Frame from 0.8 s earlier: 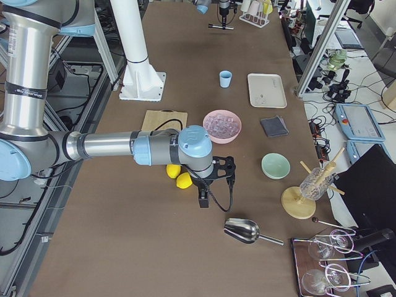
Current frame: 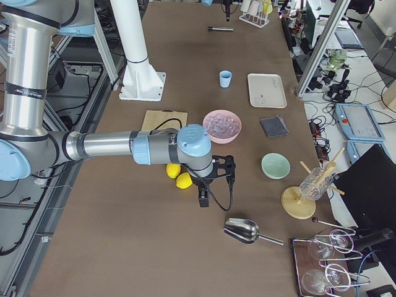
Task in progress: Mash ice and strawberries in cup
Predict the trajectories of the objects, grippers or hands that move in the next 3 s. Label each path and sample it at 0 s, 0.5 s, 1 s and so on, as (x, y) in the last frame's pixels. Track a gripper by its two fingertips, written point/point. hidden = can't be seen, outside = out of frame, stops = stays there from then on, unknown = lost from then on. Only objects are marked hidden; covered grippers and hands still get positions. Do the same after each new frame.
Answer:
robot's left gripper: (227, 14)/(227, 20) outside outside outside outside outside outside

